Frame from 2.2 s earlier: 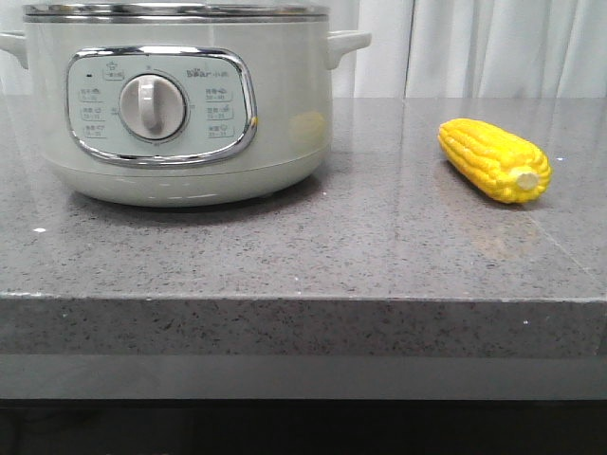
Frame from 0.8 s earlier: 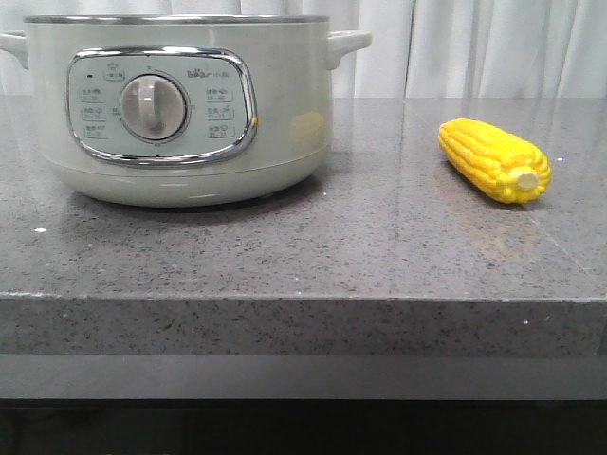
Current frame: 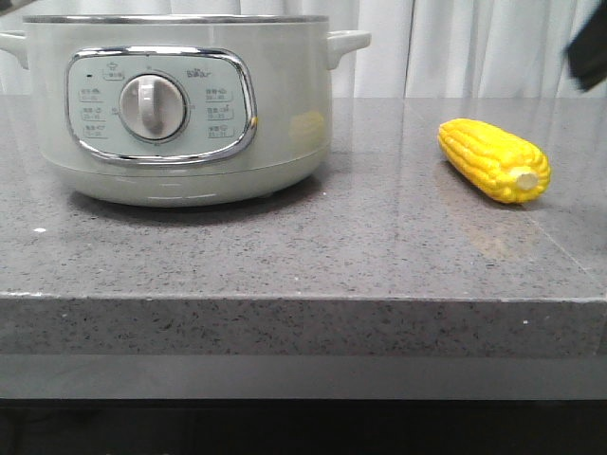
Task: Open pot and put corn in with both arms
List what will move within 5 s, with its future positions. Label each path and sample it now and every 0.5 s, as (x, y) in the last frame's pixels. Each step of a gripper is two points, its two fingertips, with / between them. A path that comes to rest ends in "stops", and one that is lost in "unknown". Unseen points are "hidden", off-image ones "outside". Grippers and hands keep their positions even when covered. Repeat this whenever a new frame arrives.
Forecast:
yellow corn cob: (493, 161) (490, 161) (477, 101) (369, 6) (221, 8) hidden hidden hidden hidden hidden hidden
robot's right gripper: (584, 68)/outside (463, 131)/(526, 143) (470, 130)/(508, 137) outside (205, 25)/(244, 32) (203, 25)/(247, 33) (244, 13)/(244, 13) outside outside outside outside

